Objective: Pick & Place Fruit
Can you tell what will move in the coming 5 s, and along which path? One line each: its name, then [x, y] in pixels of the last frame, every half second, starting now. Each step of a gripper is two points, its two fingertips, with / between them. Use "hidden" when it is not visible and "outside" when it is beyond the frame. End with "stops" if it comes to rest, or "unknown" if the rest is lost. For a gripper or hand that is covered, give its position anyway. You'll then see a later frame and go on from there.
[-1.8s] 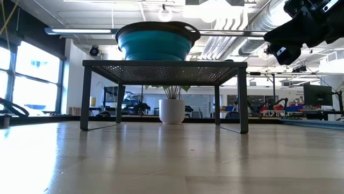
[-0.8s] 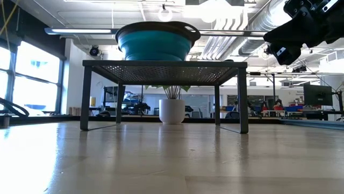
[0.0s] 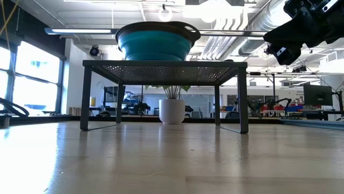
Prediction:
red strawberry: hidden hidden hidden [116, 18] [156, 4] [173, 5] [170, 18] hidden hidden hidden hidden
robot's left gripper: outside outside outside [49, 53]/[49, 53] [148, 12]/[148, 12] [164, 8]/[164, 8] [160, 25]/[160, 25] [159, 26]/[161, 25] [155, 8]/[157, 6] outside outside

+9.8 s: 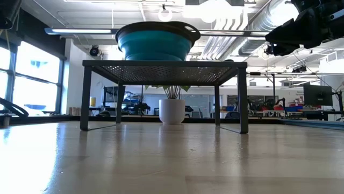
robot's left gripper: outside outside [71, 37]/[96, 22] [148, 5]/outside [150, 0]/outside [140, 24]/[147, 20] [139, 25]/[149, 19] [148, 20]/[150, 19] [156, 16]/[157, 15] [159, 15]/[160, 14] outside
robot's right gripper: [267, 37]/[267, 37] [267, 36]/[267, 37] [267, 36]/[267, 37] [267, 36]/[267, 37] [267, 36]/[267, 37] [264, 37]/[264, 37] [258, 30]/[258, 30] [258, 29]/[257, 29] [256, 30]/[256, 30] stops

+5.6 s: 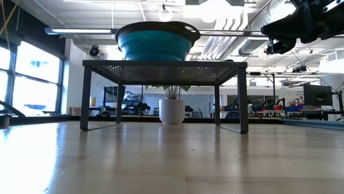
robot's left gripper: outside outside outside outside outside [16, 3]/[10, 1] [20, 14]/[14, 13] [35, 26]/[30, 25] stops
robot's right gripper: [262, 28]/[262, 28] [263, 30]/[263, 30] [264, 24]/[264, 24] [265, 21]/[265, 21] [265, 21]/[265, 21] [266, 13]/[266, 13] [275, 5]/[274, 5] [292, 0]/[292, 1] [287, 10]/[287, 10] [293, 23]/[293, 24] [289, 37]/[289, 37]

